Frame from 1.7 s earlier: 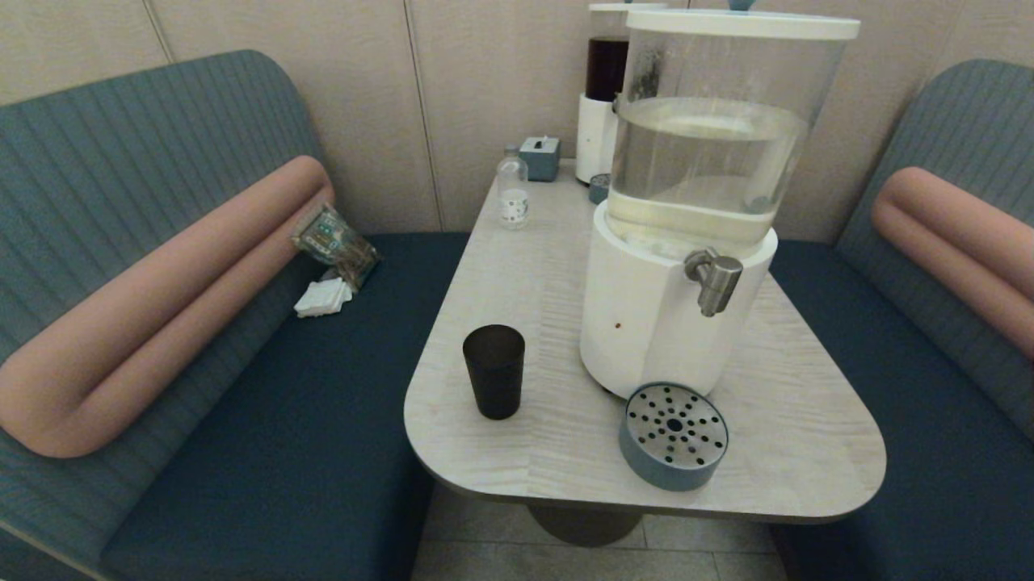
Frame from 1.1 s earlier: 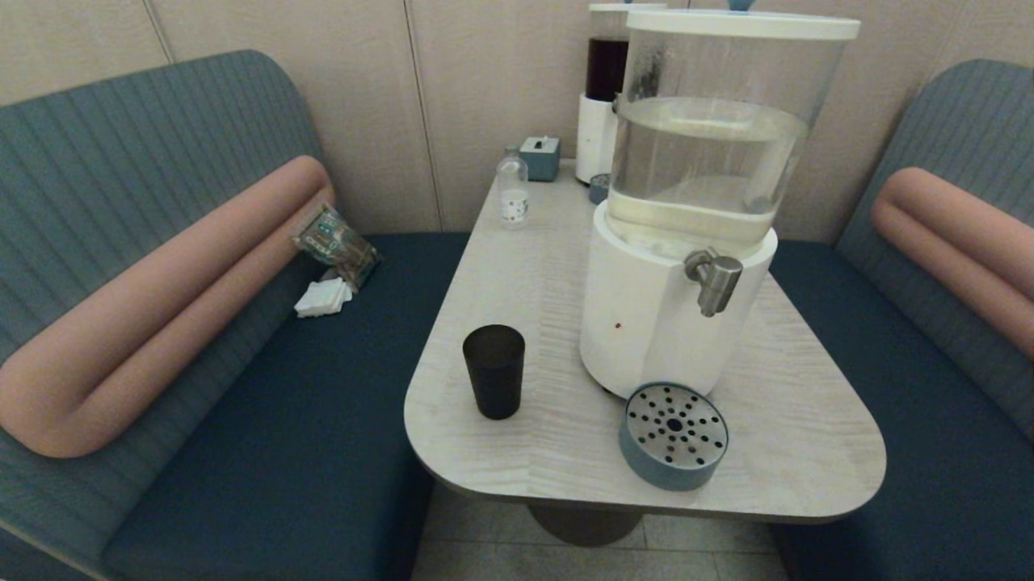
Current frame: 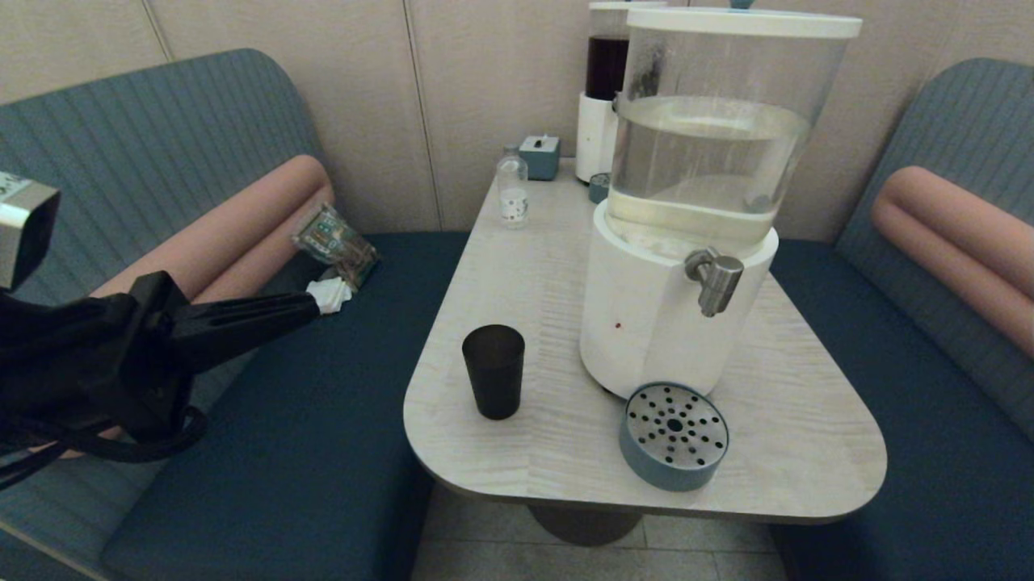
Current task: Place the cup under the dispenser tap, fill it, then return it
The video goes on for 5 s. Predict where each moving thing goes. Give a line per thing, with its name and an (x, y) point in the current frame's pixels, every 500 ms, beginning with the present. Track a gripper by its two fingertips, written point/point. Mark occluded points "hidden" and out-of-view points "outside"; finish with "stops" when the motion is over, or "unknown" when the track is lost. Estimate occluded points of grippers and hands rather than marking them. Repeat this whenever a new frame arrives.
black cup: (494, 371) (494, 371) (494, 371) (495, 371) (496, 367) (498, 365) (497, 362) (504, 353) (555, 341) (606, 332) (646, 356)
robot's left gripper: (304, 294)/(305, 297) (363, 324)/(370, 374) (408, 337)/(417, 390) (449, 350)/(458, 403) (469, 337)/(482, 387) (493, 335)/(508, 384) (507, 333)/(523, 381) (511, 333)/(522, 363) (536, 327)/(546, 361) (628, 305)/(648, 345) (664, 331)/(686, 373)

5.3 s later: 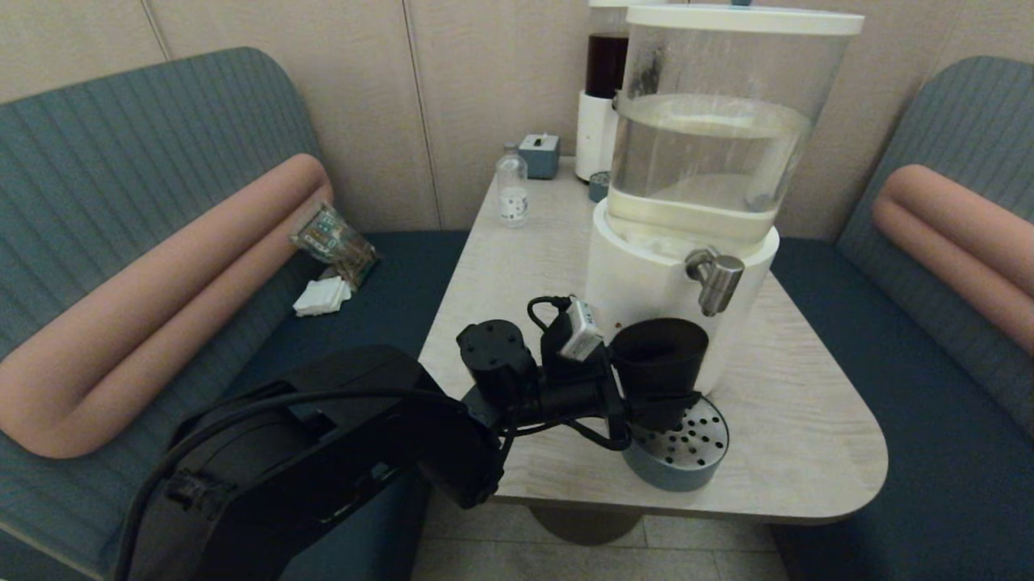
black cup: (658, 373) (671, 388) (673, 393) (689, 395) stops
robot's left gripper: (673, 345)/(694, 386) (687, 357)/(708, 399) (688, 365)/(709, 406) (689, 370)/(715, 424) (686, 363)/(719, 430) (682, 367)/(717, 438) (667, 373)/(703, 447) (642, 398)/(679, 479) (609, 419)/(645, 508) (534, 417)/(566, 489) (355, 272)/(356, 272)

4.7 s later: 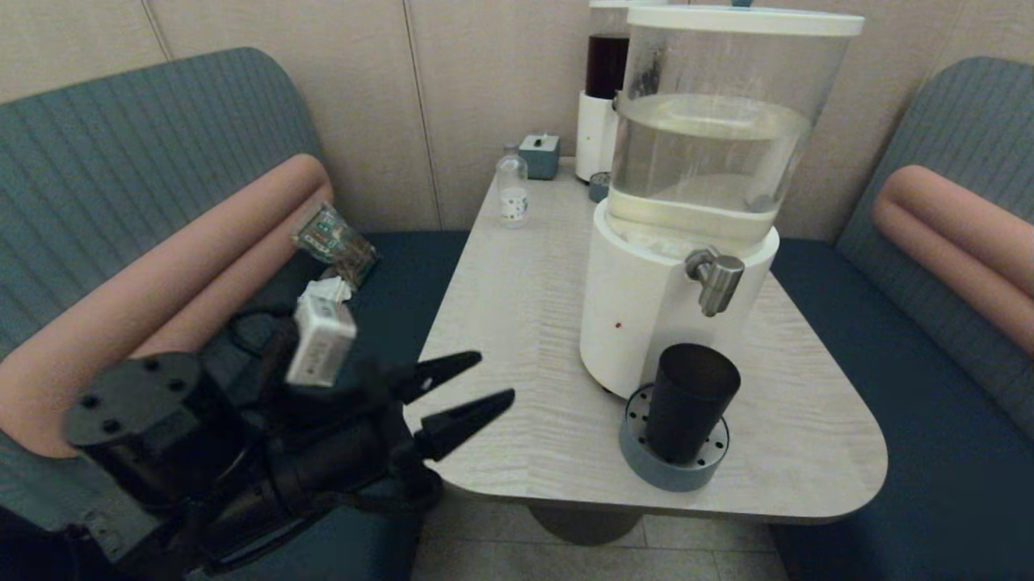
robot's left gripper: (479, 356)/(509, 390) (137, 218)/(139, 218) outside outside outside stops
robot's right gripper: outside outside outside outside outside (885, 501)/(886, 500) outside outside (910, 183)/(910, 186) (849, 223)/(849, 224) (789, 224)/(788, 225)

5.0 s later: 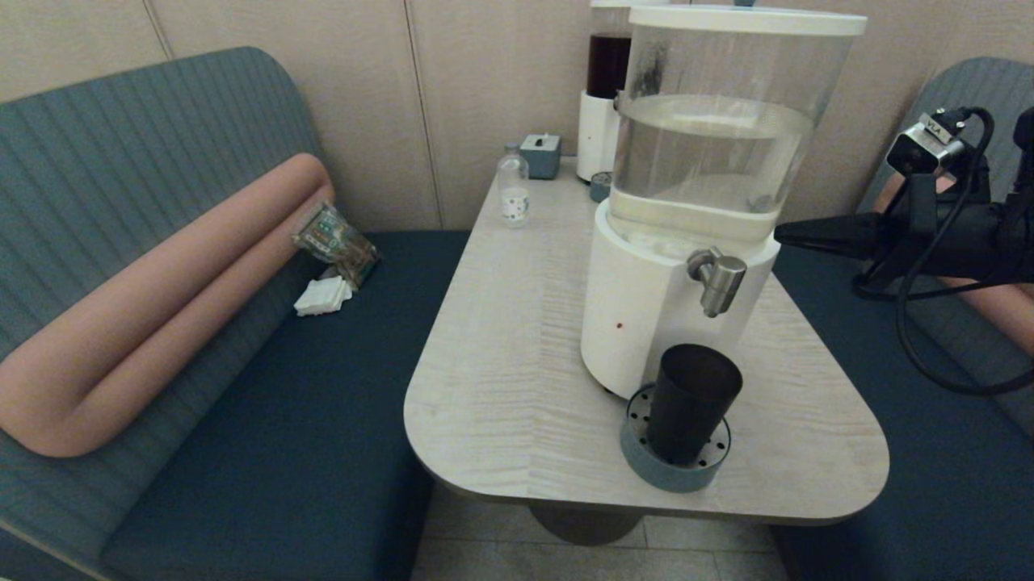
robot's right gripper: (789, 224)/(788, 225) (774, 214)/(774, 216) (778, 239)/(778, 240) (780, 238)/(780, 240) (770, 246)/(770, 248) (758, 251)/(757, 253) (744, 253)/(743, 255) (740, 251)/(740, 252) (734, 252)/(734, 254) (727, 255)/(727, 256) (723, 254)/(723, 255)

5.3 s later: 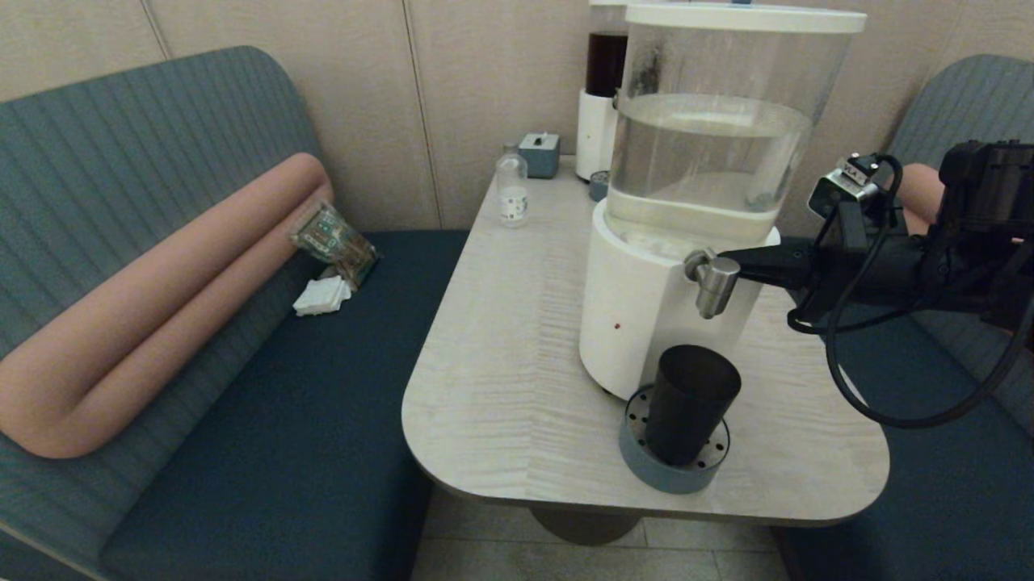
robot's right gripper: (720, 255)/(720, 257) (708, 258)/(708, 260) (702, 262)/(702, 263) (699, 281)/(698, 282) (715, 280)/(714, 281) (740, 264)/(739, 265) (788, 261)/(788, 262) (779, 298)/(780, 298) (743, 261)/(745, 261) (729, 259)/(731, 259) (714, 255)/(715, 254)

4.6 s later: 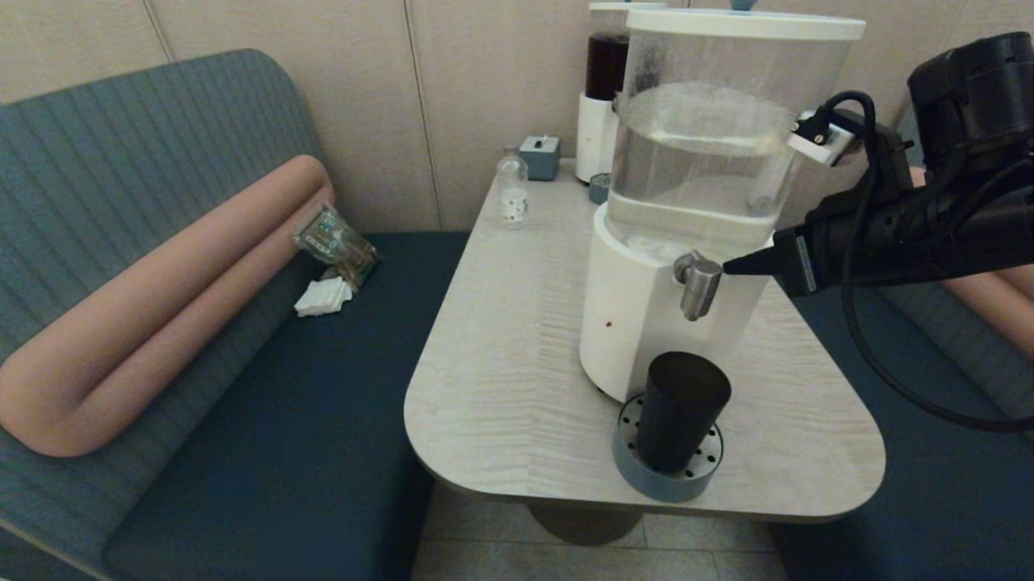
robot's right gripper: (729, 260)/(730, 260) (711, 253)/(712, 253) (697, 252)/(699, 252) (680, 247)/(682, 246) (671, 250)/(673, 250) (672, 251)/(674, 250) (667, 252)/(668, 251) (686, 233)/(687, 233) (724, 224)/(725, 224) (799, 254)/(801, 254) (1012, 277)/(1013, 276)

